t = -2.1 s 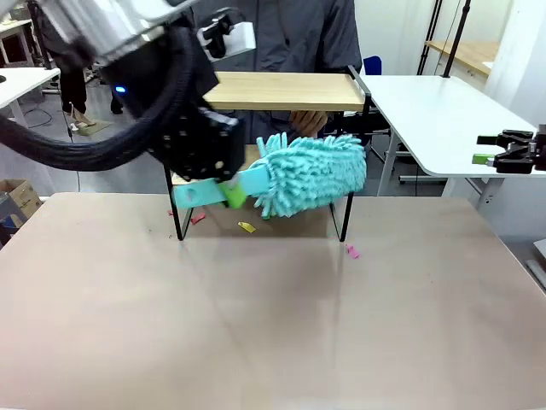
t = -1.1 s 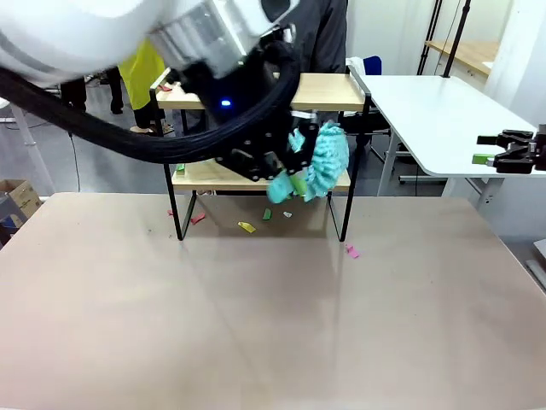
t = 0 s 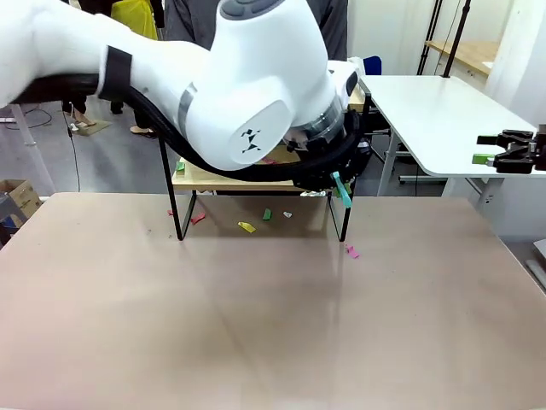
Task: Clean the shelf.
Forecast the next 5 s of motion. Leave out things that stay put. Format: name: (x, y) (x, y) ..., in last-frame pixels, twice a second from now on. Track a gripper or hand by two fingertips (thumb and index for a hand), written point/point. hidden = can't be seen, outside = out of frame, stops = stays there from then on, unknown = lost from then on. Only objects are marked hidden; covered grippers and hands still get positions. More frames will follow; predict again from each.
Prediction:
turquoise microfiber duster: (322, 154) (320, 161) (300, 167) (242, 170) (191, 167) (188, 163) (221, 159) (221, 183) (154, 251) (149, 259) (147, 262)
light green paper scrap: (180, 167) (180, 167) (180, 167) hidden hidden (211, 242) (211, 242) (211, 242) hidden hidden hidden
pink paper scrap: (268, 160) (269, 161) (270, 161) hidden hidden (159, 216) (159, 216) hidden (159, 216) stops
robot's left gripper: (345, 187)/(339, 190) (351, 192)/(345, 194) (329, 202)/(323, 204) (253, 209)/(247, 211) (179, 201)/(172, 202) (186, 199)/(179, 199) (219, 184)/(212, 184) (189, 209)/(183, 207) (75, 268)/(73, 264) (59, 274)/(58, 269) (59, 274)/(57, 268)

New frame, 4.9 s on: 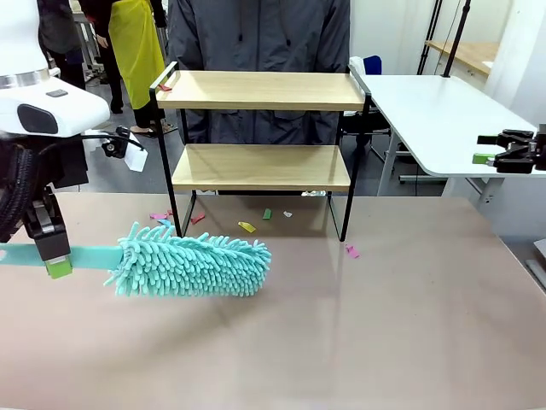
turquoise microfiber duster: (147, 262) (147, 262) (147, 262) (147, 262) (147, 262) (172, 252) (215, 244) (258, 242) (295, 240) (305, 237) (315, 235)
person's hand: outside outside outside (226, 191)/(229, 204) (226, 191)/(229, 204) (226, 191)/(229, 204) (247, 180)/(250, 192) (282, 161)/(286, 172) (310, 145)/(314, 155) outside outside
robot's left gripper: (59, 274)/(57, 268) (59, 274)/(57, 268) (59, 274)/(57, 268) (59, 274)/(57, 268) (59, 274)/(57, 268) (76, 272)/(74, 267) (196, 272)/(189, 270) (267, 283)/(259, 282) (283, 272)/(275, 272) (327, 278)/(320, 279) (335, 276)/(329, 278)

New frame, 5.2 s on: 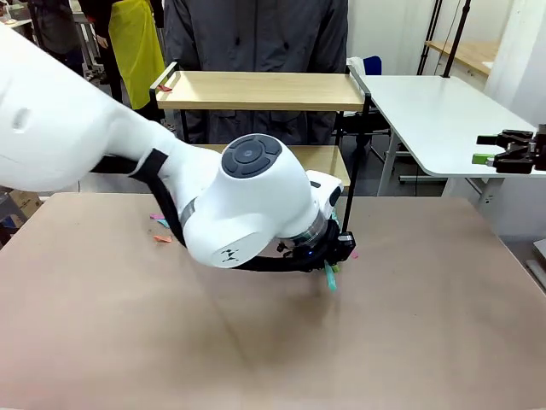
turquoise microfiber duster: (319, 234) (322, 242) (305, 243) (244, 240) (191, 242) (199, 234) (203, 230) (205, 243) (206, 256) (143, 272) (136, 273)
light green paper scrap: hidden hidden hidden (211, 242) hidden hidden hidden hidden (171, 247) hidden hidden
robot's left gripper: (334, 267)/(328, 268) (344, 276)/(338, 277) (323, 279)/(317, 280) (254, 276)/(248, 277) (178, 280)/(172, 280) (186, 275)/(180, 275) (204, 259)/(197, 259) (198, 277)/(192, 276) (145, 292)/(141, 289) (41, 298)/(41, 293) (27, 298)/(27, 292)

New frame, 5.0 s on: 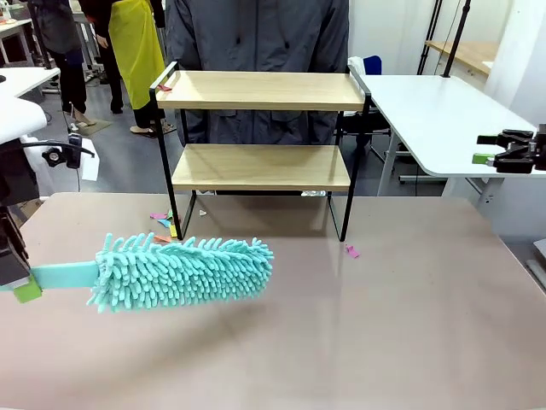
turquoise microfiber duster: (136, 273) (136, 273) (136, 273) (136, 273) (142, 271) (171, 261) (200, 251) (216, 245) stops
robot's left gripper: (27, 298)/(27, 292) (29, 298)/(28, 292) (28, 298)/(28, 292) (28, 298)/(28, 292) (28, 298)/(28, 292) (29, 286)/(30, 279) (107, 270)/(107, 263) (118, 268)/(118, 262) stops
robot's right gripper: (477, 142)/(474, 157) (477, 142)/(474, 157) (477, 142)/(474, 157) (477, 142)/(474, 157) (477, 142)/(474, 157) (487, 121)/(486, 138) (452, 121)/(464, 137) (444, 128)/(458, 144) (398, 161)/(415, 176) (350, 211)/(363, 228) (332, 220)/(344, 240)

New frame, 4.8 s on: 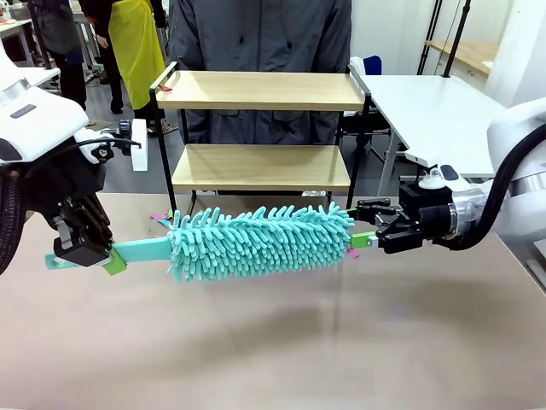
turquoise microfiber duster: (213, 245) (213, 245) (213, 245) (211, 246) (211, 245) (212, 243) (213, 241) (213, 241) (232, 179) (348, 77) (479, 24)
robot's left gripper: (116, 268)/(117, 262) (116, 268)/(117, 262) (116, 268)/(117, 262) (115, 269)/(116, 263) (115, 269)/(116, 263) (113, 277)/(115, 249) (90, 258)/(95, 215) outside outside stops
robot's right gripper: (337, 220)/(349, 241) (332, 220)/(345, 241) (306, 230)/(319, 252) (293, 238)/(296, 245) (292, 242)/(293, 245) (292, 240)/(294, 244) (292, 241)/(294, 246) (292, 242)/(294, 246) (307, 203)/(310, 208) (403, 80)/(404, 84) (528, 45)/(522, 45)

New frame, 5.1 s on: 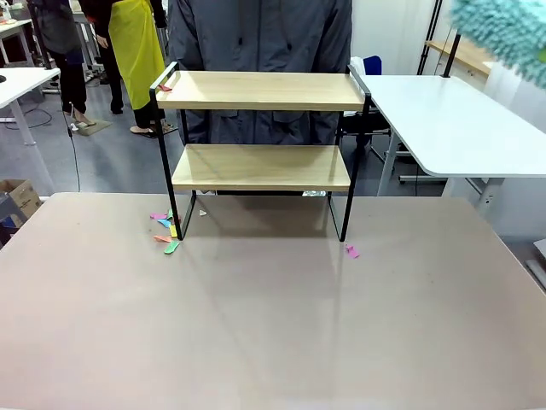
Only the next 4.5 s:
turquoise microfiber duster: (503, 30) (500, 94) (483, 136) (484, 135) (485, 134) (483, 134) (481, 133) (481, 134) (484, 126) (484, 127)
person's hand: outside outside outside outside outside (394, 146)/(393, 157) (445, 94)/(429, 112) stops
robot's right gripper: (544, 56)/(537, 55) (537, 115)/(530, 114) (504, 154)/(497, 153) (506, 152)/(500, 151) (506, 152)/(500, 151) (506, 152)/(500, 151) (506, 152)/(500, 151) (511, 154)/(495, 150) (540, 131)/(518, 112) outside

